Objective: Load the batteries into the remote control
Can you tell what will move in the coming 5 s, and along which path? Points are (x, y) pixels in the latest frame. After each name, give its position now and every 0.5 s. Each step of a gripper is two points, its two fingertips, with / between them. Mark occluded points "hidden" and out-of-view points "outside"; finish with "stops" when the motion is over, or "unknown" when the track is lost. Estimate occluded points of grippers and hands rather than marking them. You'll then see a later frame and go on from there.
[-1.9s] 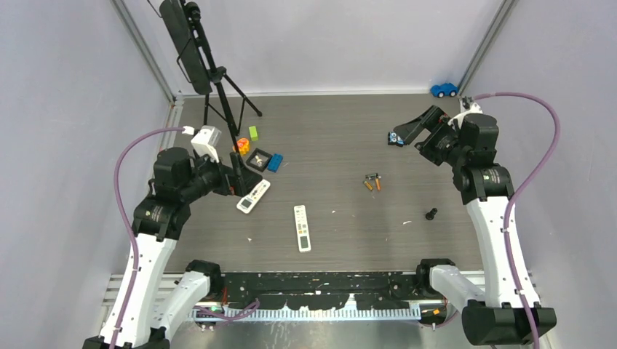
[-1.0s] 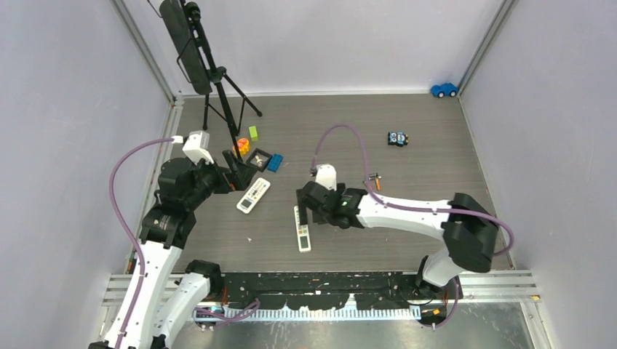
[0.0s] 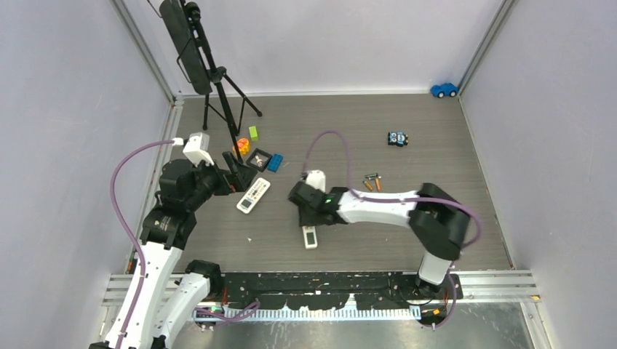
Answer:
long white remote control: (308, 225) (301, 173) (294, 147) (290, 145) (287, 143) (287, 151) (293, 157) (299, 161) (308, 141) (304, 143) (302, 146)
robot's left gripper: (230, 171)/(255, 169) (271, 162)/(278, 157) (290, 168)/(286, 164) (297, 171)/(297, 169) (280, 158)/(287, 164) (276, 155)/(281, 166) (280, 161)/(283, 173) (271, 151)/(287, 182) (280, 149)/(300, 158) (290, 142)/(292, 139) (293, 145)/(293, 143)
robot's right gripper: (303, 218)/(313, 217) (302, 145)/(306, 149) (292, 137)/(294, 141) (287, 136)/(289, 140) (313, 122)/(327, 129) (305, 147)/(326, 149) (296, 159)/(311, 158) (303, 159)/(307, 160) (316, 137)/(317, 139) (311, 143)/(312, 144) (311, 145)/(313, 147)

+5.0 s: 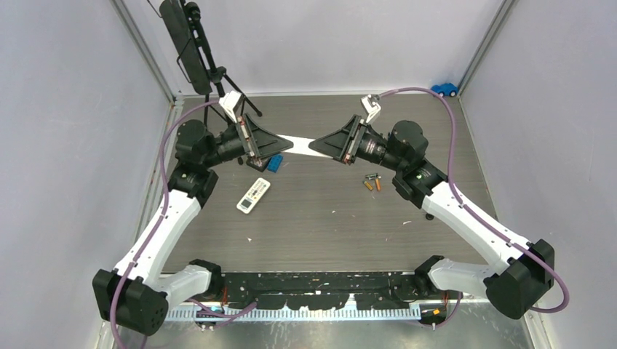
long white remote control: (302, 146) (301, 149) (298, 154) (292, 162) (285, 173) (295, 185) (304, 195) (314, 202) (317, 194) (313, 178) (306, 179)
white battery cover: hidden hidden (325, 158) (324, 166) (327, 174) (329, 184) (331, 191) (331, 191) (331, 191) hidden hidden
robot's left gripper: (293, 145)/(293, 143) (289, 150)/(289, 147) (287, 154)/(289, 152) (284, 158)/(287, 156) (275, 173)/(278, 170) (287, 186)/(290, 185) (299, 187)/(301, 187) (311, 196)/(312, 198) (316, 175)/(317, 177) (318, 162)/(317, 163) (311, 166)/(314, 166)
robot's right gripper: (310, 145)/(312, 147) (321, 153)/(322, 155) (323, 158)/(324, 161) (323, 166)/(323, 166) (331, 176)/(331, 176) (332, 188)/(346, 197) (328, 195)/(338, 192) (317, 218)/(320, 210) (312, 207)/(313, 205) (304, 191)/(305, 190) (321, 181)/(333, 180)

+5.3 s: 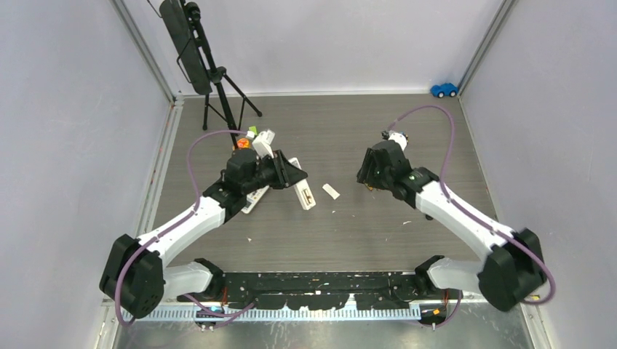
long white remote control: (302, 184) (304, 189) (304, 189) (305, 190) (307, 188) (312, 183) (315, 175) (311, 168) stops
orange and black battery: (367, 185) (367, 185) (367, 185) (367, 186) (357, 182) (339, 176) (323, 181) (318, 182) (316, 180) hidden (317, 180)
robot's left gripper: (302, 174)/(306, 173) (306, 179)/(309, 179) (306, 179)/(310, 179) (308, 179)/(312, 180) (311, 177)/(314, 178) (316, 174)/(318, 174) (319, 162)/(320, 161) (317, 158)/(318, 156) stops
robot's right gripper: (359, 175)/(373, 178) (376, 187)/(384, 189) (366, 180)/(375, 181) (364, 182)/(370, 182) (359, 183)/(360, 183) (339, 162)/(339, 162) (321, 173)/(321, 172) (316, 172)/(316, 172) stops

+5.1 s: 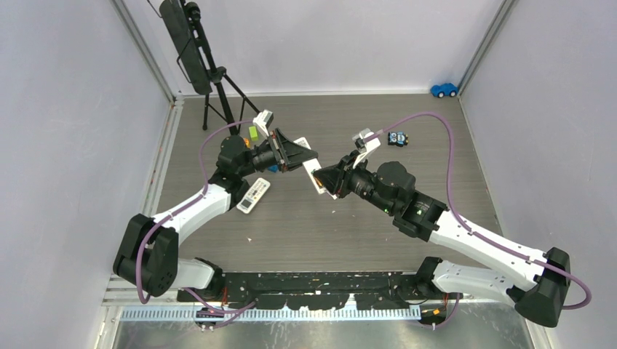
long white remote control: (310, 166) (311, 163) (310, 164) (309, 163) (309, 161) (306, 157) (304, 153) stops
orange and black battery: (317, 180) (317, 177) (316, 178) (315, 177) (315, 175) (314, 171) (313, 166) (312, 164) hidden hidden hidden
robot's left gripper: (317, 156)/(317, 154) (317, 152)/(317, 150) (317, 153)/(317, 151) (316, 154)/(316, 152) (314, 150)/(315, 148) (307, 135)/(307, 134) stops
robot's right gripper: (316, 171)/(319, 169) (322, 174)/(327, 171) (323, 178)/(328, 176) (320, 180)/(326, 178) (325, 178)/(338, 174) (325, 171)/(337, 182) (313, 157)/(319, 171) (304, 152)/(309, 163) (300, 154)/(303, 161) stops

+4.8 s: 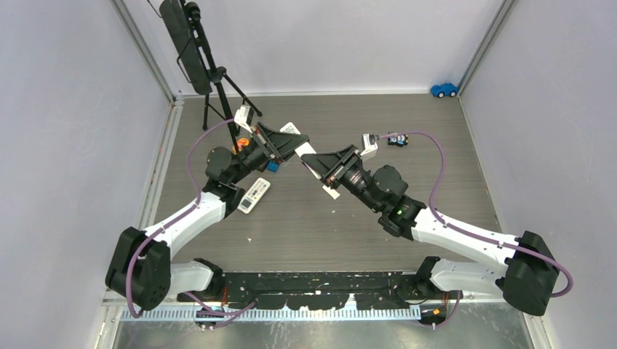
long white remote control: (303, 150) (303, 152) (305, 154) (304, 154) (302, 156) (303, 167) (301, 176) stops
orange and black battery: hidden (312, 167) (313, 167) (313, 167) (311, 169) (311, 182) (306, 192) stops
robot's left gripper: (308, 138)/(307, 136) (308, 139)/(307, 137) (309, 140)/(308, 139) (309, 142)/(309, 140) (308, 143)/(308, 141) (309, 156)/(310, 156) (309, 167)/(310, 170) (309, 169)/(309, 172) (309, 168)/(310, 169) (308, 164)/(310, 165) (304, 162)/(306, 160)
robot's right gripper: (302, 157)/(303, 160) (307, 157)/(309, 164) (315, 168)/(317, 170) (316, 168)/(318, 169) (314, 168)/(317, 170) (318, 174)/(329, 176) (329, 187)/(342, 184) (314, 198)/(316, 196) (308, 196)/(310, 195) (310, 194)/(311, 194) (305, 188)/(305, 188)

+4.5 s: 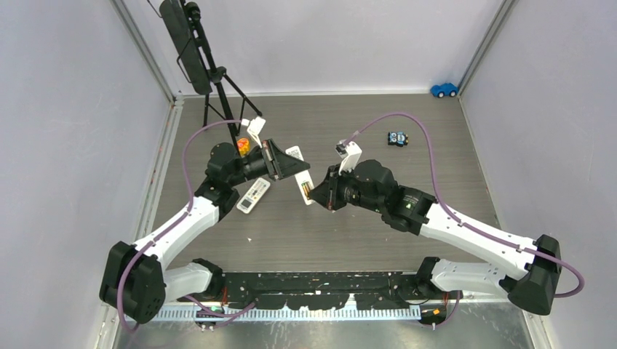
orange and black battery: hidden hidden hidden hidden (378, 184) hidden hidden (368, 183) (350, 178) (323, 204) (319, 197)
robot's left gripper: (308, 164)/(309, 164) (304, 162)/(306, 161) (306, 168)/(307, 166) (307, 171)/(309, 170) (305, 172)/(308, 171) (305, 174)/(308, 174) (306, 175)/(308, 174) (305, 175)/(307, 175) (306, 177)/(308, 176) (314, 175)/(315, 173) (315, 172)/(316, 170)
robot's right gripper: (309, 194)/(310, 193) (304, 186)/(304, 186) (304, 183)/(304, 183) (310, 182)/(313, 182) (360, 167)/(375, 173) (374, 191)/(388, 194) (374, 181)/(380, 182) (376, 186)/(376, 186) (348, 171)/(349, 171) (319, 196)/(319, 196) (316, 191)/(317, 190)

